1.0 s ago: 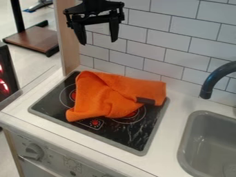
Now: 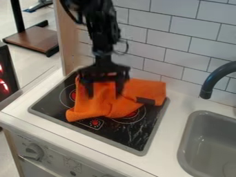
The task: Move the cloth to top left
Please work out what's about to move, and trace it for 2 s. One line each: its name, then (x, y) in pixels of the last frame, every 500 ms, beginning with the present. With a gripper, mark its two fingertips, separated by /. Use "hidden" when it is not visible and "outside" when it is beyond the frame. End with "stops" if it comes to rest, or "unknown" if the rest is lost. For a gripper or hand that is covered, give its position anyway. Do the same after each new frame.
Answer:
orange cloth: (113, 95) (116, 95) (109, 83) (91, 79) (80, 79)
black robot gripper: (90, 99)/(118, 98) (96, 108)/(122, 108) (86, 92)/(110, 90) (66, 86)/(89, 83) (54, 85)/(77, 82)

